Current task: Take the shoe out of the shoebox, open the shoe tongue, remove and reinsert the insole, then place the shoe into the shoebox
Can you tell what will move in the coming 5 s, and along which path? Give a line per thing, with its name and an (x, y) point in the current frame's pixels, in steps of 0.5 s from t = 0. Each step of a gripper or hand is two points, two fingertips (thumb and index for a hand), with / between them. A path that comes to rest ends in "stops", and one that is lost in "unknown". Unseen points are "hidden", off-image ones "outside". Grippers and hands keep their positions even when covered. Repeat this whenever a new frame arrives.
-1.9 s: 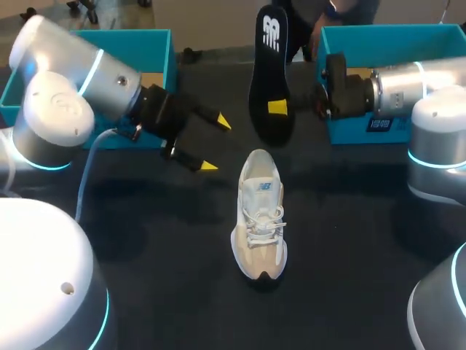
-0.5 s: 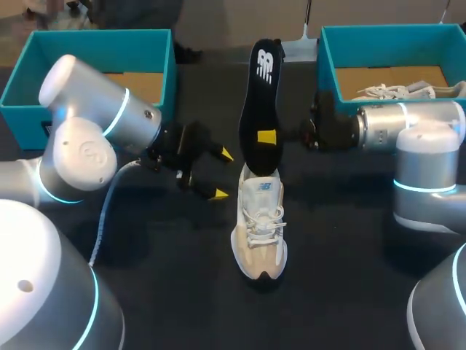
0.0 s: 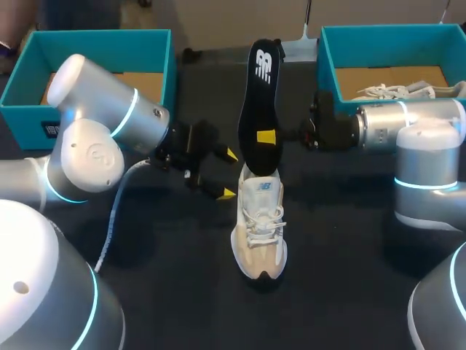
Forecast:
black insole with white logo: (261, 111) (261, 111) (267, 112) (269, 114) (259, 125) (259, 135) (260, 145) (260, 155) (262, 160) stops
human hand on the left: outside (10, 50)/(2, 56) (12, 63)/(4, 73) (15, 50)/(5, 58) outside outside outside (17, 62)/(8, 73) (199, 36)/(184, 41) (233, 61)/(229, 69) (237, 61)/(229, 70)
robot's right gripper: (257, 137)/(257, 137) (257, 137)/(257, 137) (263, 139)/(263, 139) (265, 141)/(265, 141) (256, 149)/(256, 148) (256, 148)/(256, 147) (257, 162)/(257, 162) (257, 179)/(257, 179) (258, 182)/(258, 180) (256, 171)/(257, 166) (254, 174)/(255, 174)

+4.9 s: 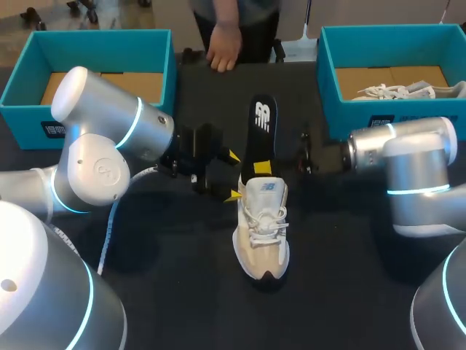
black insole with white logo: (261, 160) (263, 174) (261, 173) (260, 180) (260, 187) (260, 187) (260, 194) (262, 194) (262, 196) (262, 206) (263, 206)
human hand on the left: (237, 61)/(230, 70) (240, 64)/(222, 72) (247, 69)/(229, 74) (287, 50)/(273, 56) (327, 31)/(316, 37) outside outside outside outside outside outside
robot's right gripper: (254, 169)/(254, 168) (255, 184)/(255, 183) (257, 174)/(259, 170) (258, 177)/(258, 177) (256, 186)/(257, 184) (253, 178)/(254, 176) (253, 190)/(253, 190) (253, 184)/(255, 182) (256, 176)/(257, 174) (255, 194)/(256, 194) (257, 184)/(259, 182)

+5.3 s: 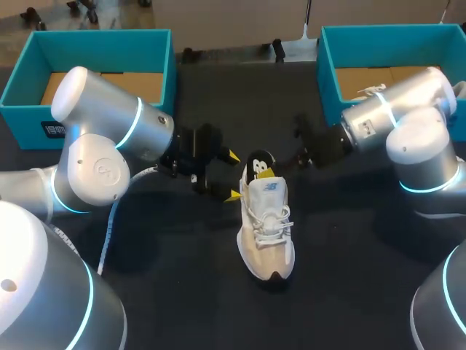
robot's left gripper: (237, 166)/(239, 196) (237, 166)/(239, 196) (237, 166)/(239, 196) (237, 166)/(239, 196) (237, 166)/(239, 196) (237, 166)/(239, 196) (233, 161)/(234, 192) (208, 145)/(210, 177) (199, 140)/(199, 171) stops
robot's right gripper: (259, 180)/(261, 178) (259, 191)/(260, 191) (255, 183)/(258, 180) (254, 165)/(258, 159) (268, 149)/(276, 144) (280, 150)/(280, 150) (285, 156)/(285, 156) (271, 163)/(271, 163) (267, 167)/(267, 167) (262, 177)/(262, 177) (268, 194)/(268, 194)

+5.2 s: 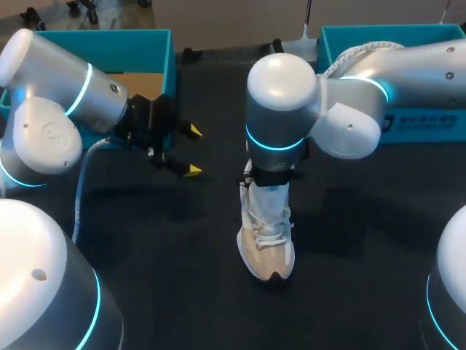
robot's right gripper: (267, 199)/(267, 199) (266, 176)/(266, 176) (262, 184)/(262, 184) (265, 191)/(265, 191) (266, 190)/(266, 190) (251, 194)/(275, 192) (245, 197)/(283, 194) (243, 192)/(284, 190) (254, 185)/(297, 183) (246, 203)/(280, 202) (252, 211)/(282, 211)

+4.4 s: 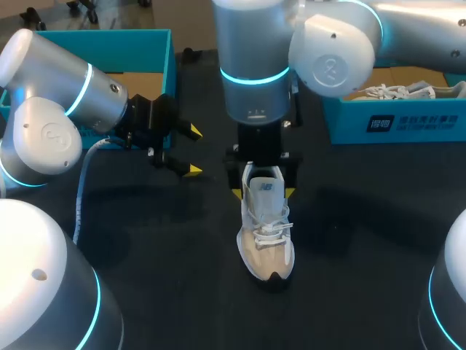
robot's right gripper: (243, 198)/(284, 197) (249, 213)/(283, 213) (258, 201)/(274, 200) (261, 191)/(274, 190) (262, 189)/(273, 188) (266, 192)/(280, 189) (268, 170)/(285, 158) (263, 176)/(283, 142) (260, 165)/(262, 131) (263, 175)/(262, 144) (264, 169)/(264, 156)

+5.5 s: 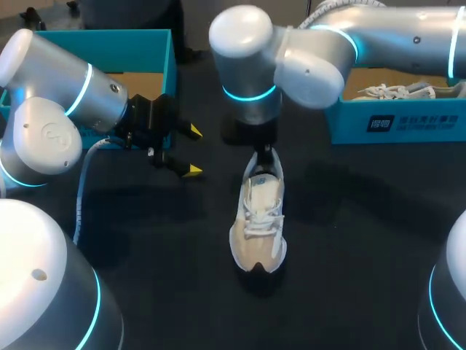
white and beige sneaker: (260, 214) (276, 180) (282, 174) (302, 147) (317, 124) (328, 118) (338, 109) (370, 90) (396, 78) (415, 68) (449, 42)
black insole with white logo: (260, 216) (276, 182) (282, 175) (302, 147) (317, 125) (328, 118) (338, 110) (370, 91) (396, 79) (415, 69) (449, 43)
robot's right gripper: (269, 163)/(270, 159) (284, 127)/(284, 122) (290, 117)/(290, 112) (302, 95)/(302, 90) (323, 68)/(323, 63) (335, 61)/(334, 56) (335, 60)/(334, 55) (370, 36)/(370, 32) (397, 26)/(397, 22) (405, 21)/(405, 17) outside

